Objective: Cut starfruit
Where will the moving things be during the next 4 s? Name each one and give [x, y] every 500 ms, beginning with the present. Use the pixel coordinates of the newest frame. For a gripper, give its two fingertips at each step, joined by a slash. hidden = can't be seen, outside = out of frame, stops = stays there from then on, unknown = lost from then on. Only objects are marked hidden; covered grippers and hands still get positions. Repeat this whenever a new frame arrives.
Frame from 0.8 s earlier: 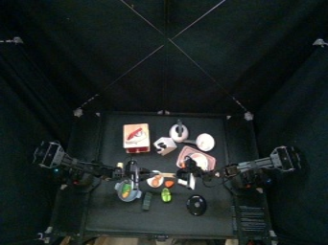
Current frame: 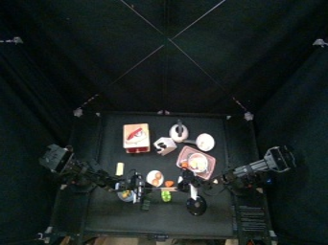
robot's left gripper: [154, 186]/[153, 192] [153, 192]/[153, 197] [151, 193]/[151, 198] [151, 193]/[151, 199] [151, 193]/[151, 198] [150, 194]/[150, 199] [149, 192]/[149, 197] stops
robot's right gripper: [176, 188]/[176, 186] [175, 192]/[175, 190] [173, 193]/[173, 191] [173, 193]/[173, 191] stops

